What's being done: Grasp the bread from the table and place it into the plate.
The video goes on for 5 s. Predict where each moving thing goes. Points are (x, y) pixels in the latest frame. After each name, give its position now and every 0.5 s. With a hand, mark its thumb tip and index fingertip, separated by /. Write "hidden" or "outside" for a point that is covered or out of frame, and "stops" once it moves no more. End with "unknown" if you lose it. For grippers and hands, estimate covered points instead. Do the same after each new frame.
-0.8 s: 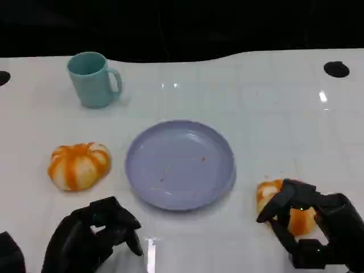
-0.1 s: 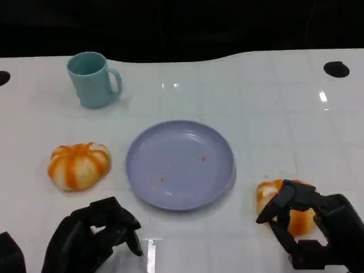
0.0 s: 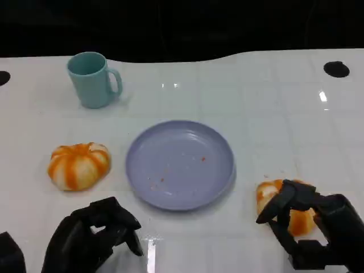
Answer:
orange-striped bread roll: (286, 208) (286, 208) (286, 208) (286, 208) (286, 208) (286, 208) (285, 207) (285, 199) (296, 182) (287, 160) (254, 138)
left black robot hand: (141, 254)/(140, 226) (142, 254)/(140, 226) (143, 255)/(142, 228) (146, 256)/(146, 230) (147, 257)/(148, 233) (148, 259)/(149, 235) (151, 263)/(150, 237) (154, 267)/(150, 237) (156, 269)/(150, 238) stops
right black robot hand: (269, 220)/(257, 222) (263, 224)/(243, 195) (280, 243)/(254, 174) (289, 249)/(262, 180) (287, 243)/(263, 181) (284, 237)/(263, 183) (280, 232)/(262, 186) (274, 216)/(261, 189) (274, 196)/(272, 185) (267, 174)/(265, 168) (237, 152)/(236, 147)

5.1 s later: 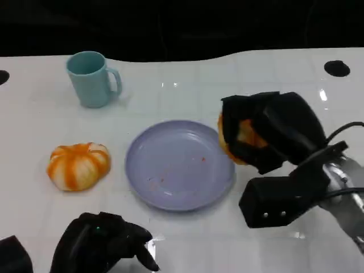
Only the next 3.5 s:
orange-striped bread roll: (246, 134) (224, 128) (203, 122) (181, 116) (194, 155) (195, 175) (192, 178) (192, 178)
right black robot hand: (230, 148)/(229, 142) (217, 158)/(208, 135) (205, 168)/(187, 127) (192, 178)/(167, 120) (194, 175)/(170, 133) (199, 178)/(175, 139) (218, 188)/(195, 156) (255, 203)/(239, 195)

